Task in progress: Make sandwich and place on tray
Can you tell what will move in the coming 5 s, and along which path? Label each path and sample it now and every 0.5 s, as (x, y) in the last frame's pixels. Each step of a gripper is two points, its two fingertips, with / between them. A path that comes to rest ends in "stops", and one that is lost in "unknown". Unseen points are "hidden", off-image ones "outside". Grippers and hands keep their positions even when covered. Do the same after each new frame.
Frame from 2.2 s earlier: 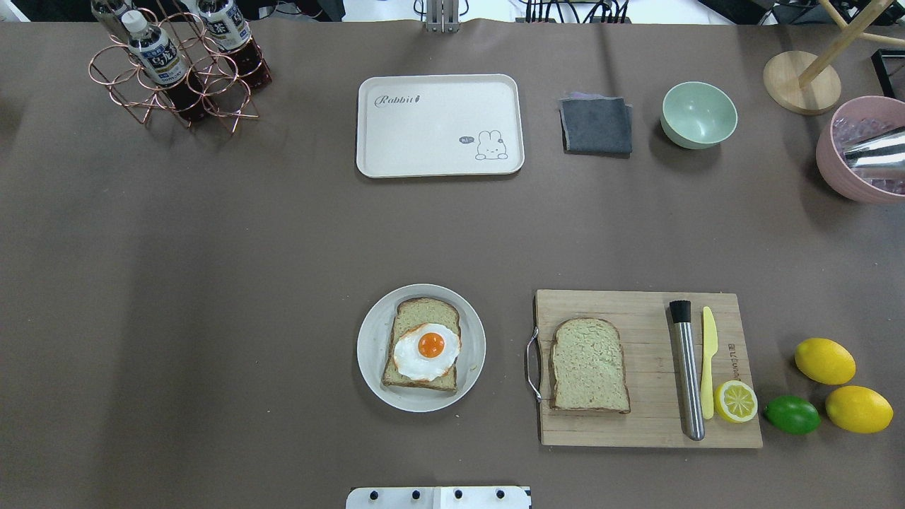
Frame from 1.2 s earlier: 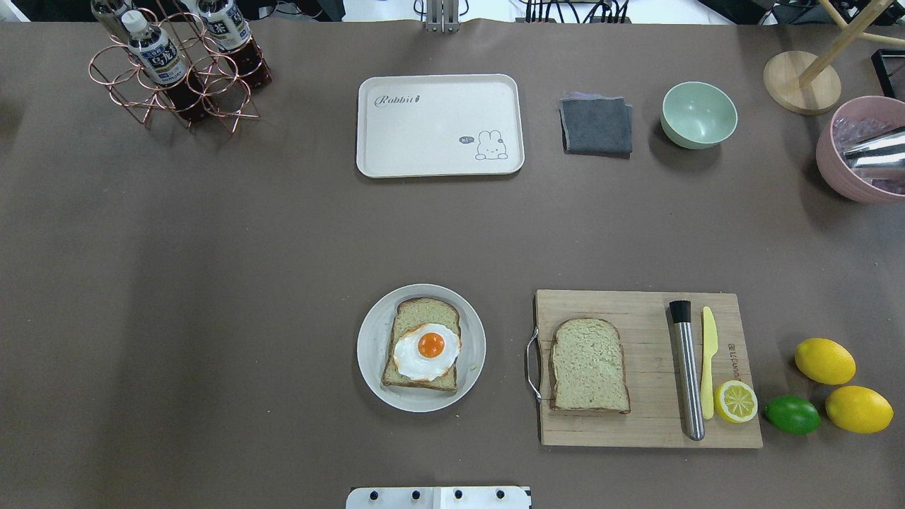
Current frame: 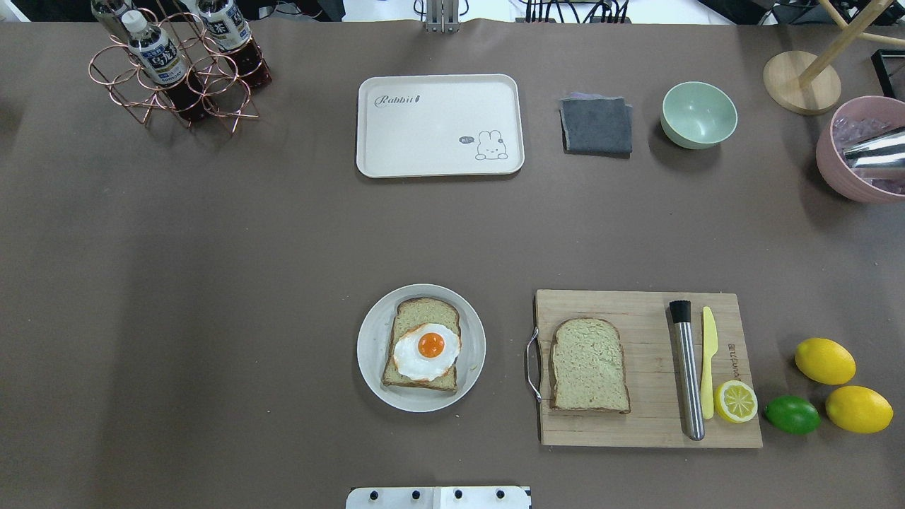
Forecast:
robot's left gripper: outside outside outside outside outside outside outside outside (44, 201)/(88, 207) (191, 241)/(236, 242) (291, 279)/(337, 277)
robot's right gripper: outside outside outside outside outside outside outside outside (859, 223)/(904, 221) (741, 242)/(789, 246) (666, 272)/(714, 280)

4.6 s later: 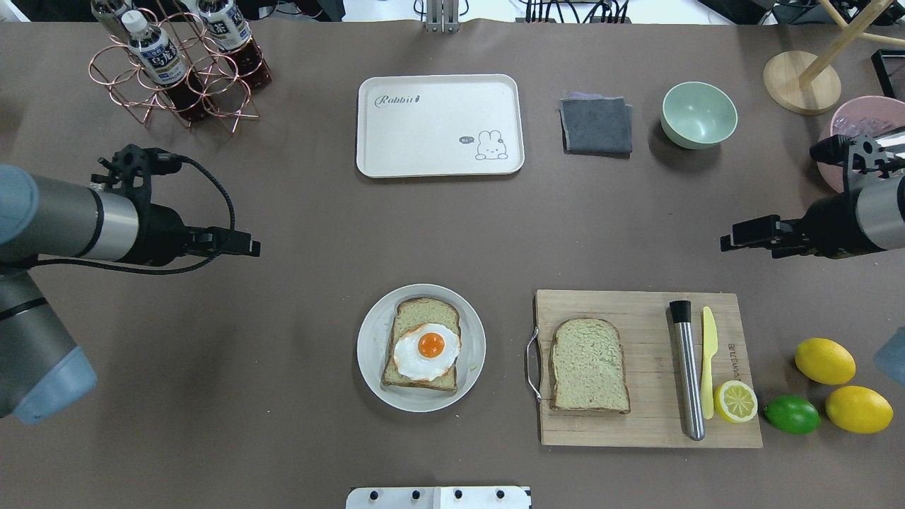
plain bread slice: (590, 365) (590, 365) (590, 365) (590, 365) (590, 365) (590, 366) (592, 359) (570, 334) (512, 334) (450, 338) (420, 340)
robot's left gripper: (212, 248)/(257, 248) (302, 285)/(349, 282) (318, 293)/(366, 290) (318, 293)/(366, 291) (316, 294)/(365, 291) (316, 293)/(364, 290) (315, 292)/(364, 289) (316, 291)/(364, 289) (287, 298)/(336, 296) (265, 304)/(314, 302) (264, 304)/(313, 302)
robot's right gripper: (724, 245)/(772, 251) (658, 279)/(705, 288) (630, 320)/(672, 328) (615, 351)/(646, 357) (612, 362)/(633, 365) (610, 368)/(627, 370) (617, 362)/(620, 363) (602, 335)/(605, 336) (500, 326)/(503, 327) (448, 338)/(451, 338) (453, 343)/(456, 344)

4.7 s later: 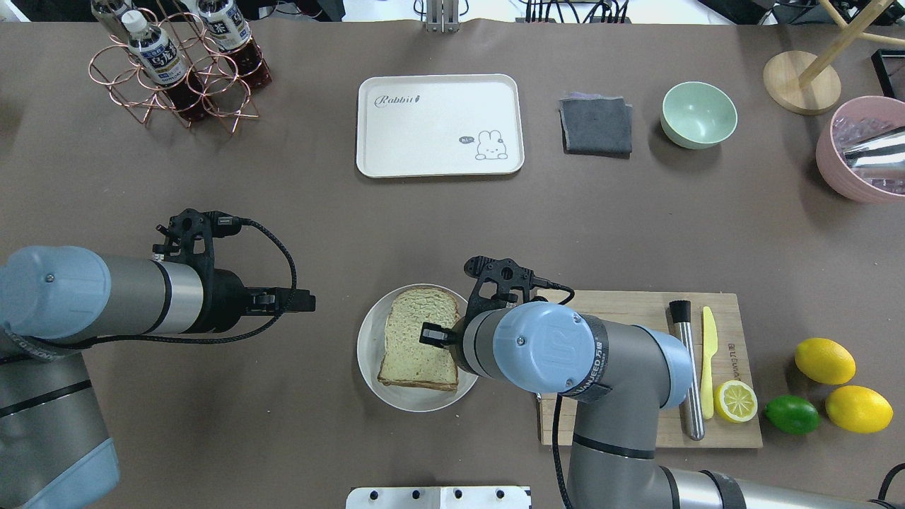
robot's left gripper: (264, 304)/(313, 302) (264, 304)/(313, 302) (266, 304)/(314, 302) (269, 304)/(318, 303) (274, 308)/(323, 306) (289, 311)/(338, 309) (303, 311)/(351, 310) (319, 327)/(363, 327) (341, 334)/(370, 335) (352, 345)/(377, 346) (357, 348)/(374, 349)
robot's right gripper: (449, 341)/(452, 341) (453, 343)/(456, 344) (441, 337)/(467, 342) (458, 285)/(514, 296) (601, 196)/(660, 195) (830, 182)/(889, 164) outside outside outside stops

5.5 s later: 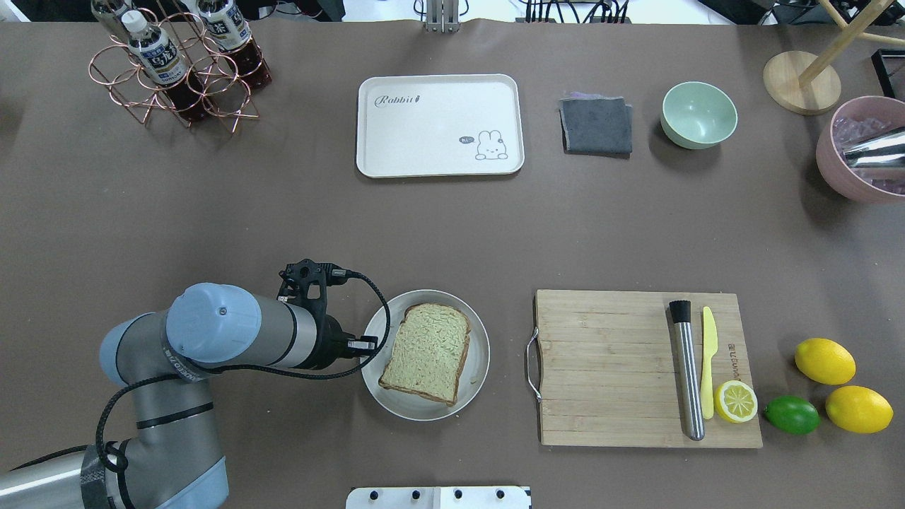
plain bread slice: (427, 353) (420, 313) (416, 221) (421, 155) (433, 111) (447, 107) stops
round white plate: (426, 355) (415, 314) (413, 224) (416, 160) (426, 116) (442, 113) stops
plain bread slice: hidden hidden (414, 194) (421, 162) (432, 119) (446, 116) stops
robot's left gripper: (367, 348)/(369, 348) (357, 308)/(359, 308) (353, 219)/(354, 219) (362, 148)/(363, 147) (377, 117)/(379, 117) (391, 110)/(394, 110) (362, 106)/(398, 101) (312, 130)/(359, 124) (174, 156)/(231, 158) outside/(15, 155) outside

